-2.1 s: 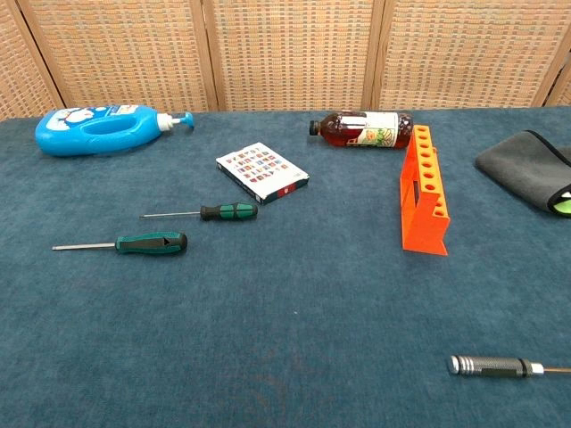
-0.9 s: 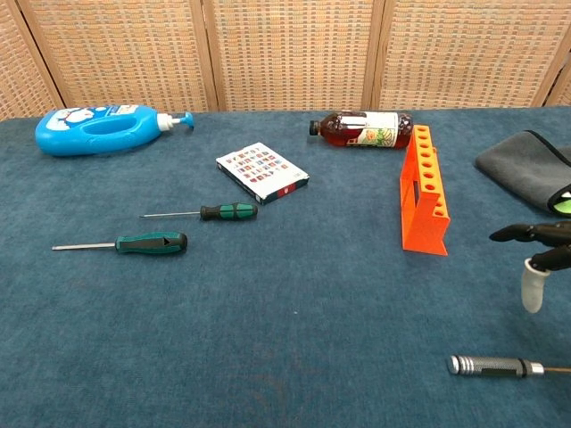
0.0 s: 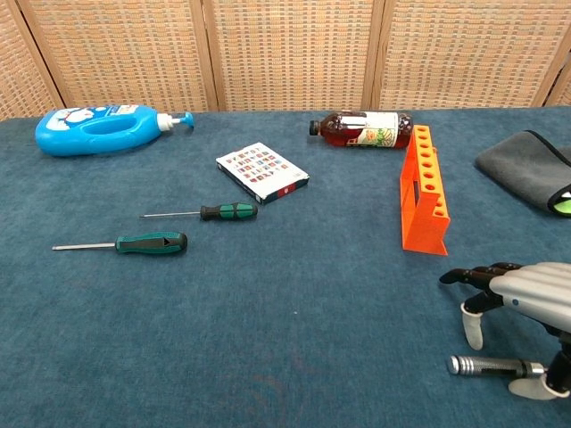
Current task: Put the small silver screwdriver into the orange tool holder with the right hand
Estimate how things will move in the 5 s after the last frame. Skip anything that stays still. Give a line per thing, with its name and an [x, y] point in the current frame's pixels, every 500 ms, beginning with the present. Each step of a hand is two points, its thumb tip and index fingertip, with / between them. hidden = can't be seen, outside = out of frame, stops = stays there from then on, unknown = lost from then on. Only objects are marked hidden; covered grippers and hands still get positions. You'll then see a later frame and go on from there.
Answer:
small silver screwdriver: [509, 366] [508, 366] [501, 359] [492, 275] [478, 114] [433, 62] [415, 70] [412, 80] [418, 87] [422, 95] [426, 101]
right robot hand: [510, 387]/[477, 348] [507, 387]/[482, 352] [501, 374]/[483, 356] [492, 288]/[472, 268] [474, 117]/[457, 106] [427, 47]/[416, 42] [410, 57]/[400, 53] [406, 68]/[397, 62] [413, 78]/[404, 71] [418, 85]/[409, 78] [421, 91]/[411, 84]

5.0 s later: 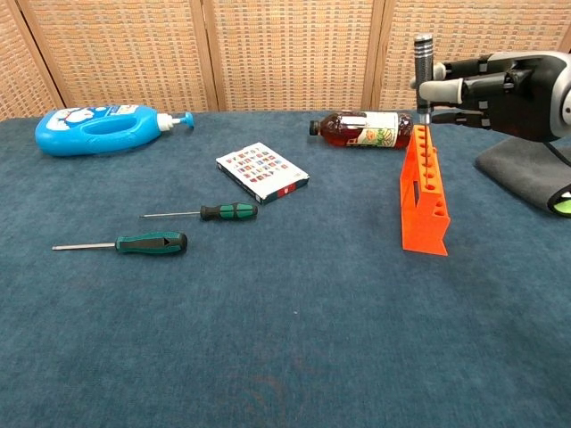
small silver screwdriver: [426, 101] [430, 109] [440, 122] [444, 145] [442, 158] [442, 163] [440, 168] [440, 170] [441, 172] [440, 170] [436, 169]
right robot hand: [421, 91]/[411, 84] [426, 100]/[418, 92] [439, 117]/[429, 107] [444, 140]/[434, 129] [441, 154]/[431, 142] [442, 160]/[432, 148] [440, 166]/[430, 153] [440, 169]/[429, 158] [439, 172]/[428, 162] [438, 169]/[427, 160] [441, 177]/[426, 160]

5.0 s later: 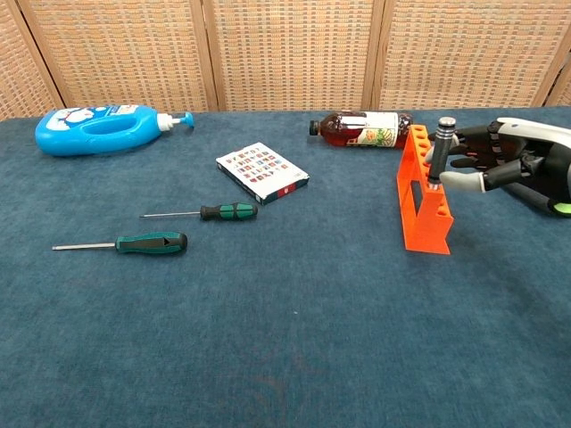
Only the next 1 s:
right robot hand: [441, 177]/[426, 160] [442, 188]/[422, 149] [482, 150]/[464, 62]

